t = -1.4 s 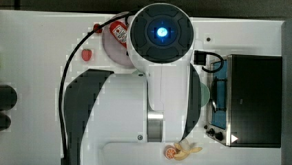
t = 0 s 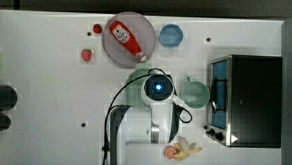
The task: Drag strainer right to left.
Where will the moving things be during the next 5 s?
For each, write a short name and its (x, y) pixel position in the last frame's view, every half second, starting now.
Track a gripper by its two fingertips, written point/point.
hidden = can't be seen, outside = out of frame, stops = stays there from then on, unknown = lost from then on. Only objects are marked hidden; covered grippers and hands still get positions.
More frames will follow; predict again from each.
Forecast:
green oval strainer: (145, 98) (145, 98) (145, 98) (144, 98) (134, 98) (120, 100) (102, 98) (88, 98) (73, 98) (67, 98) (70, 99)
gripper: (156, 115)/(151, 95) (154, 114)/(151, 96) (152, 110)/(151, 92) (136, 111)/(134, 93) (122, 111)/(122, 92) (105, 112)/(106, 94) (88, 111)/(88, 92) (71, 108)/(71, 89) (58, 108)/(59, 89) (57, 112)/(58, 93) (57, 115)/(58, 96)

